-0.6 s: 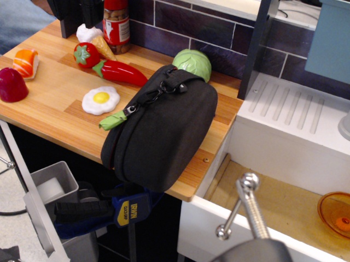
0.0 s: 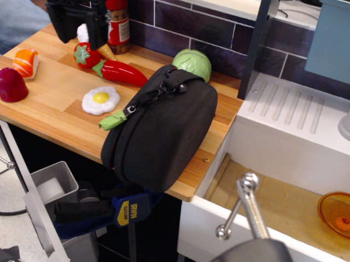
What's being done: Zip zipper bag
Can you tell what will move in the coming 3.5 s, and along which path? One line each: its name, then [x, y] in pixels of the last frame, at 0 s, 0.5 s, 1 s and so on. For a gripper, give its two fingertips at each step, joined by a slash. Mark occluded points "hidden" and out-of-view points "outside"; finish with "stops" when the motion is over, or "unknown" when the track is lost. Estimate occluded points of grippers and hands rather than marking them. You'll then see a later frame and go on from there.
black zipper bag: [161, 128] [161, 128] [161, 128] [161, 128] [161, 128] [159, 129] [156, 131] [154, 132]
black robot gripper: [65, 41]/[97, 49] [75, 65]/[104, 79] [84, 90]/[112, 109] [95, 108]/[115, 125] [102, 125]/[111, 135] [97, 135]/[105, 143] [91, 164]/[99, 172] [85, 197]/[92, 206]

